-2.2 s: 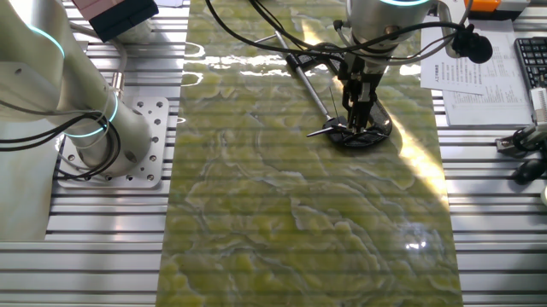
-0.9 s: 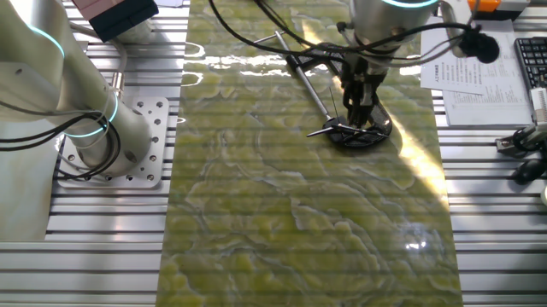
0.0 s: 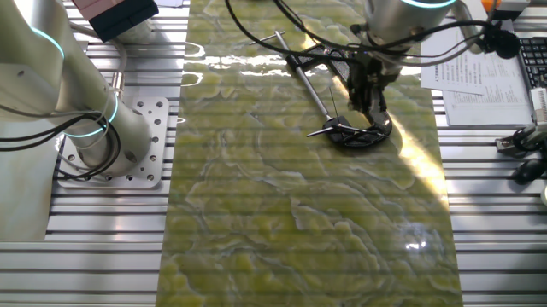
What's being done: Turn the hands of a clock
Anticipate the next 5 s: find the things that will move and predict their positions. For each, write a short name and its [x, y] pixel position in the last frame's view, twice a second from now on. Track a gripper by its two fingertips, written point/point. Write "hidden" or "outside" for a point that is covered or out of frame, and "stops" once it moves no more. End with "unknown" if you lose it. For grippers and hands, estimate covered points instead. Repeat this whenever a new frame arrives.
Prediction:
gripper: [353, 107]/[353, 107] [362, 109]/[362, 109] [368, 114]/[368, 114] [370, 111]/[370, 111] [375, 109]/[375, 109] [379, 105]/[379, 105] [377, 105]/[377, 105] [375, 111]/[375, 111] [374, 118]/[374, 118] [374, 112]/[374, 112] [376, 111]/[376, 111]

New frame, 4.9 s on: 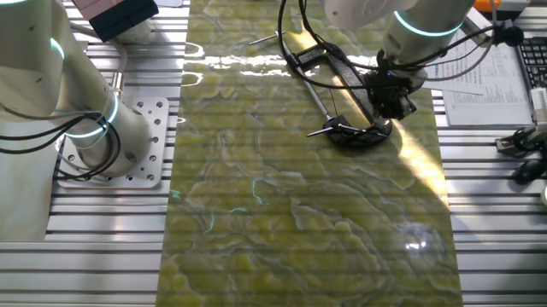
gripper: [376, 114]/[376, 114] [375, 113]/[375, 113] [377, 122]/[377, 122] [373, 119]/[373, 119] [377, 119]/[377, 119] [377, 124]/[377, 124] [379, 126]/[379, 126] [378, 127]/[378, 127] [378, 127]/[378, 127] stops

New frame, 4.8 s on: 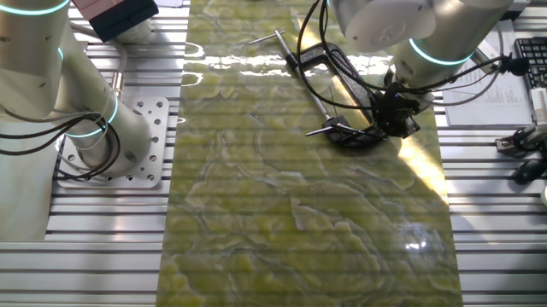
long black clock hand: [362, 132] [362, 132] [362, 133] [362, 134] [360, 136] [359, 138] [358, 140] [355, 142] [352, 144] [348, 147] [343, 148]
gripper: [379, 131]/[379, 131] [379, 132]/[379, 132] [379, 133]/[379, 133] [379, 137]/[379, 137] [376, 140]/[376, 140] [375, 142]/[375, 142] [372, 146]/[372, 146] [367, 148]/[367, 148] [361, 150]/[361, 150] [355, 152]/[355, 152] [351, 153]/[351, 153]

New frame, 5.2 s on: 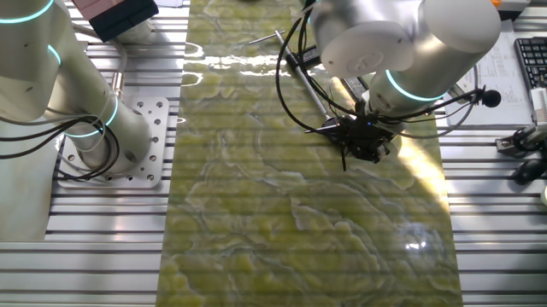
long black clock hand: [341, 148] [337, 148] [336, 148] [332, 147] [331, 147] [328, 145] [326, 144] [323, 143] [322, 142] stops
gripper: [348, 153]/[348, 153] [343, 154]/[343, 154] [341, 153]/[341, 153] [337, 154]/[337, 154] [335, 153]/[335, 153] [332, 153]/[332, 153] [327, 152]/[327, 152] [325, 150]/[325, 150] [323, 148]/[323, 148] [321, 146]/[321, 146] [320, 144]/[320, 144]

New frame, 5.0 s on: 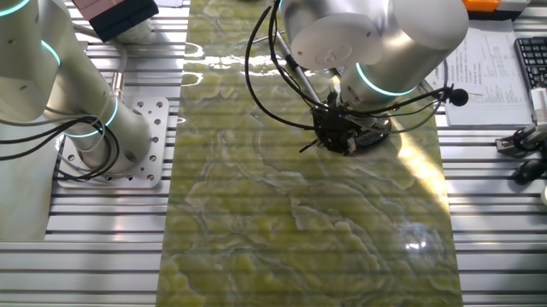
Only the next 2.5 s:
gripper: [320, 144]/[320, 144] [320, 144]/[320, 144] [341, 144]/[341, 144] [375, 140]/[375, 140] [389, 130]/[389, 130] [399, 123]/[399, 123]

